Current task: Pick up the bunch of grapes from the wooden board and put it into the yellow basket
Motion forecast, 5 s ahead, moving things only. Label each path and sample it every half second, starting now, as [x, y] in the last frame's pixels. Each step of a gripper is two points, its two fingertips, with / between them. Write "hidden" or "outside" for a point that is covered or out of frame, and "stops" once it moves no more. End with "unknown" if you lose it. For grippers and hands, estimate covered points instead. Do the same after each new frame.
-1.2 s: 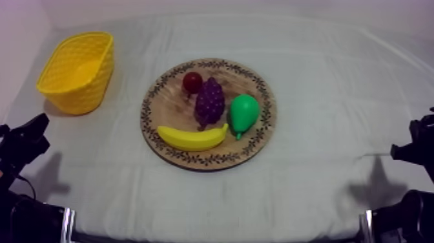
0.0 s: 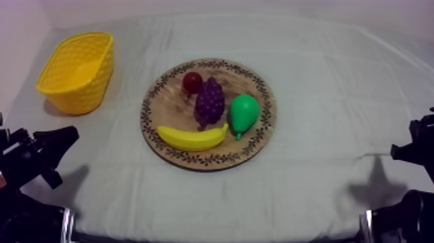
purple bunch of grapes: [210, 103] [210, 103] [210, 103] [210, 103] [210, 103] [210, 103] [210, 103] [211, 104] [210, 104] [207, 97] [194, 65]
robot's left gripper: [77, 136]/[77, 136] [82, 116]/[82, 116] [120, 69]/[120, 69] [187, 48]/[187, 48] [188, 67]/[221, 68] [171, 77]/[223, 77] [183, 93]/[230, 98] [186, 94]/[230, 99] [188, 99]/[221, 105] [188, 92]/[219, 97] [182, 55]/[218, 59]

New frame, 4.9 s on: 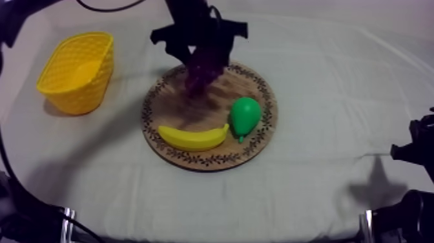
purple bunch of grapes: [205, 70] [150, 46] [93, 32] [70, 39] [75, 62] [81, 83] stops
robot's left gripper: [185, 63]/[220, 67] [144, 42]/[178, 44] [77, 32]/[106, 28] [52, 41]/[80, 34] [60, 59]/[95, 53] [54, 56]/[91, 49] [46, 50]/[77, 44] [46, 68]/[54, 67] [37, 94]/[37, 94] [37, 116]/[37, 116] [44, 124]/[44, 124]

